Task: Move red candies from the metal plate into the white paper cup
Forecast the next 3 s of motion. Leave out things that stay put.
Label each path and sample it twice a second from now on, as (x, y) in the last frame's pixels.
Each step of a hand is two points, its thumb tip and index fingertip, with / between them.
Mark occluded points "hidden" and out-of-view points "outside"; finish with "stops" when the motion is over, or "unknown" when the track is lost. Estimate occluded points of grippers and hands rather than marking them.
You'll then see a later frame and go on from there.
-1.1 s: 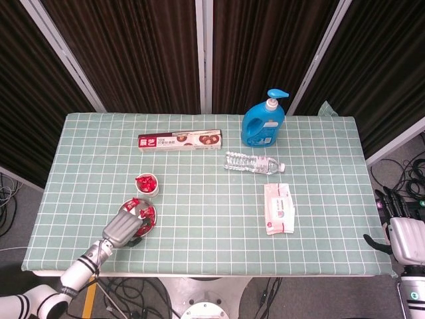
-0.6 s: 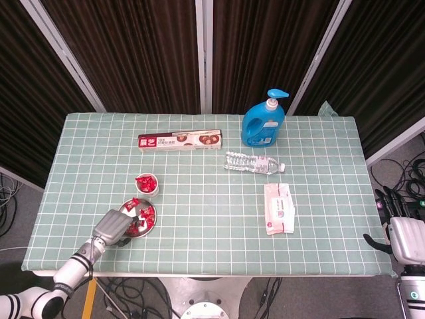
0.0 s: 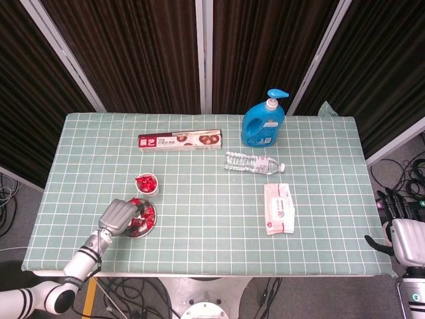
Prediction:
red wrapped candy: (137, 223) (137, 222) (138, 221) (135, 202) (146, 185) (149, 183) (148, 182)
left robot hand: (137, 227)/(141, 213) (135, 226)/(140, 216) (138, 224)/(141, 217) (134, 206)/(136, 197) (146, 190)/(149, 179) (148, 188)/(153, 177) (128, 187)/(135, 167)

